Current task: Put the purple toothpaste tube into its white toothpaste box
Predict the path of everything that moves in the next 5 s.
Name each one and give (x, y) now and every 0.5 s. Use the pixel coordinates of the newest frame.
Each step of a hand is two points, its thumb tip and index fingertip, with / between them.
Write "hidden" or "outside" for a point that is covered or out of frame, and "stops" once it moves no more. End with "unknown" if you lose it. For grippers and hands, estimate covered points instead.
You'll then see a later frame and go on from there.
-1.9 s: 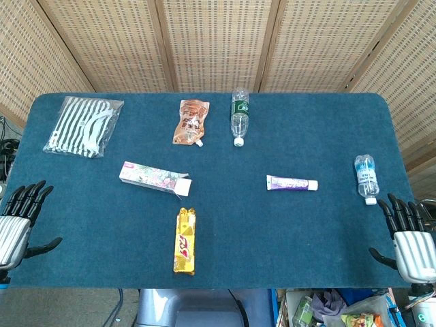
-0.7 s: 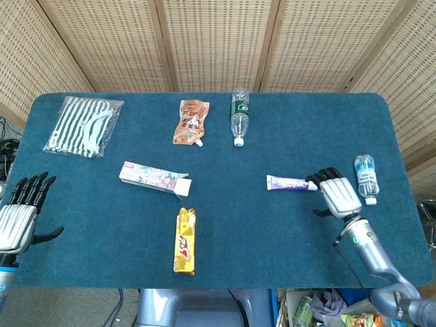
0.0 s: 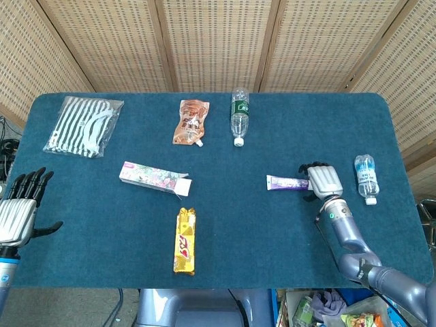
purple toothpaste tube: (292, 183) (292, 183) (291, 183) (296, 184) (305, 189) (314, 187) (320, 188) (322, 191) (318, 192) (315, 187) (309, 189)
white floral toothpaste box: (155, 178) (155, 178) (155, 178) (155, 178) (155, 178) (155, 178) (155, 178) (165, 175) (193, 165) (231, 164) (246, 168)
left robot hand: (63, 222)/(53, 172) (62, 221)/(52, 171) (62, 220)/(52, 170) (77, 210)/(77, 161) (116, 193)/(134, 151) (144, 195)/(168, 160) (148, 193)/(168, 165) (156, 185)/(173, 164) (182, 174)/(203, 154) (219, 173)/(240, 151) (234, 178)/(255, 156)
right robot hand: (304, 198)/(299, 171) (300, 195)/(296, 173) (298, 193)/(294, 175) (302, 193)/(299, 176) (312, 196)/(309, 180) (321, 195)/(319, 180) (327, 196)/(325, 180) (328, 199)/(326, 183) (326, 200)/(323, 184) (324, 196)/(321, 179) (316, 198)/(314, 181)

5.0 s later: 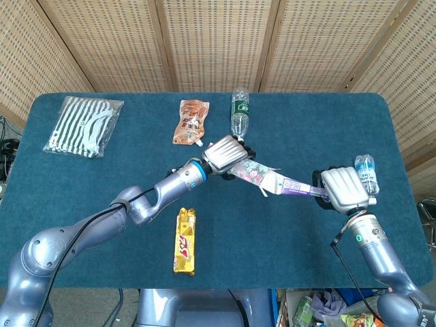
purple toothpaste tube: (309, 189) (303, 188) (301, 188) (305, 185) (305, 186) (300, 186) (295, 185) (287, 185) hidden hidden hidden
white floral toothpaste box: (246, 168) (252, 171) (256, 171) (258, 173) (260, 176) (264, 178) (267, 179) (271, 180) (275, 183) (280, 185) (276, 183)
left robot hand: (234, 178)/(255, 156) (241, 180)/(262, 158) (245, 180)/(265, 158) (246, 181)/(266, 159) (249, 185)/(270, 163) (253, 188)/(273, 165) (258, 189)/(277, 166) (264, 191)/(281, 166) (270, 194)/(284, 168) (279, 197)/(288, 170) (273, 195)/(280, 168)
right robot hand: (316, 198)/(314, 181) (310, 197)/(308, 179) (305, 197)/(303, 179) (313, 195)/(310, 176) (314, 195)/(310, 177) (311, 195)/(307, 177) (308, 195)/(303, 175) (304, 195)/(298, 174) (303, 187)/(299, 164) (307, 164)/(308, 139) (334, 173)/(329, 139)

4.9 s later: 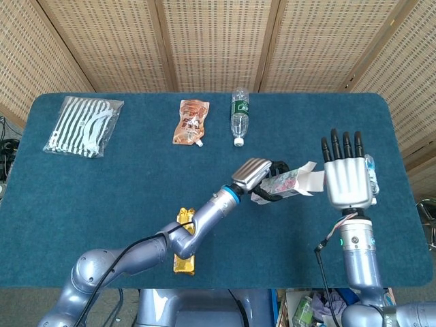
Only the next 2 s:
white floral toothpaste box: (284, 185) (242, 175) (204, 170) (196, 173) (196, 174)
left robot hand: (282, 198)/(288, 170) (237, 187)/(247, 161) (197, 180)/(210, 156) (190, 185)/(211, 151) (158, 170)/(170, 129)
right robot hand: (328, 170)/(324, 138) (355, 184)/(352, 141) (377, 198)/(375, 148) (377, 203)/(376, 154) (368, 211)/(371, 162)

